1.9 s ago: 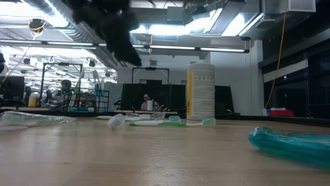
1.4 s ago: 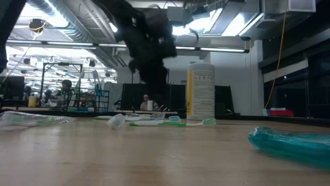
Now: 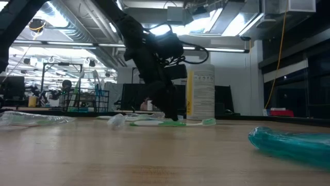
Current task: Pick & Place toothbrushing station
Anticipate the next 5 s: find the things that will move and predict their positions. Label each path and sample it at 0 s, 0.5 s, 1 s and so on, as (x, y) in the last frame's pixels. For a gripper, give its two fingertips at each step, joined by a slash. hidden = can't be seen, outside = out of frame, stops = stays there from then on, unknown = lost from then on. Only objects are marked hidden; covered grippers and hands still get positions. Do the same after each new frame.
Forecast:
blue and white toothbrush: (155, 119) (142, 81) (129, 42) (108, 61) (109, 78) (106, 83) (101, 90) (100, 94) stops
robot's left gripper: (176, 119)/(175, 120) (187, 74)/(187, 74) (135, 26)/(135, 26) (111, 44)/(111, 44) (116, 57)/(116, 57) (111, 62)/(111, 62) (104, 68)/(104, 68) (114, 57)/(117, 56) (131, 61)/(133, 59) (113, 82)/(109, 80) (105, 84)/(92, 84)

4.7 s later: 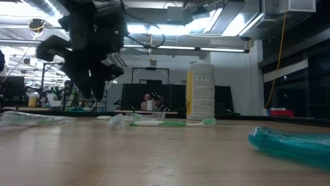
plastic-wrapped blue toothbrush: (117, 121) (117, 121) (116, 121) (115, 121) (126, 89) (137, 56) (123, 53) (114, 65) (112, 66) (107, 74) (103, 82)
robot's left gripper: (99, 100)/(90, 98) (114, 96)/(100, 97) (117, 124)/(105, 126) (115, 122)/(115, 122) (151, 86)/(151, 86) (161, 25)/(161, 25) (119, 34)/(119, 34) (114, 46)/(114, 46) (118, 49)/(118, 49) (115, 56)/(115, 56) (105, 67)/(105, 67)

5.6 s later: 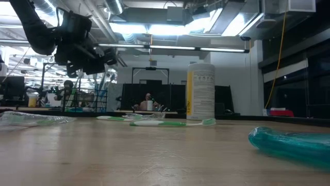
plastic-wrapped blue toothbrush: (102, 87) (102, 90) (102, 92) (101, 92) (98, 94) stops
robot's left gripper: (105, 71)/(105, 71) (115, 57)/(118, 55) (111, 58)/(116, 56) (117, 65)/(121, 65) (130, 70)/(135, 71) (131, 42)/(136, 40) (122, 43)/(123, 40) (113, 70)/(110, 67) (124, 72)/(119, 71) (177, 83)/(176, 82) (202, 115)/(202, 115)

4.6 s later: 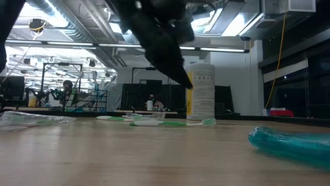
green and white toothbrush: (173, 123) (173, 123) (171, 123) (167, 123) (166, 123) (166, 123) (161, 116) (135, 88) (104, 62) (83, 67) (77, 61)
robot's left gripper: (189, 87)/(188, 87) (203, 116)/(204, 116) (206, 123)/(207, 123) (207, 120)/(207, 121) (200, 114)/(202, 116) (197, 123)/(199, 123) (199, 123)/(200, 123) (192, 62)/(192, 62) (120, 51)/(121, 51) (87, 52)/(88, 52) (82, 40)/(82, 40)

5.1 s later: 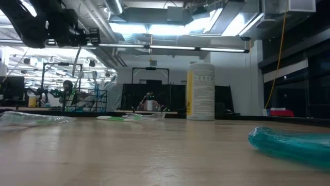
green and white toothbrush: (77, 59) (79, 61) (76, 80) (76, 85) stops
robot's left gripper: (82, 40)/(82, 40) (87, 41)/(88, 41) (85, 60)/(86, 60) (89, 66)/(91, 66) (94, 53)/(99, 52) (134, 74)/(135, 73) (133, 103)/(130, 104) (137, 113)/(135, 114) (140, 114)/(140, 115) stops

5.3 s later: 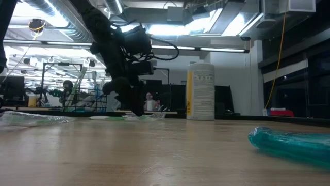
green and white toothbrush: (118, 118) (116, 116) (115, 93) (111, 58) (91, 57) (81, 62) (78, 73) (73, 82) (73, 85) (74, 88) (74, 88)
robot's left gripper: (141, 114)/(139, 116) (142, 124)/(142, 125) (159, 85)/(159, 85) (124, 38)/(125, 38) (92, 35)/(93, 35) (89, 40)/(89, 40) (89, 52)/(90, 52) (83, 61)/(85, 61) (107, 52)/(112, 53) (119, 22)/(123, 21) outside

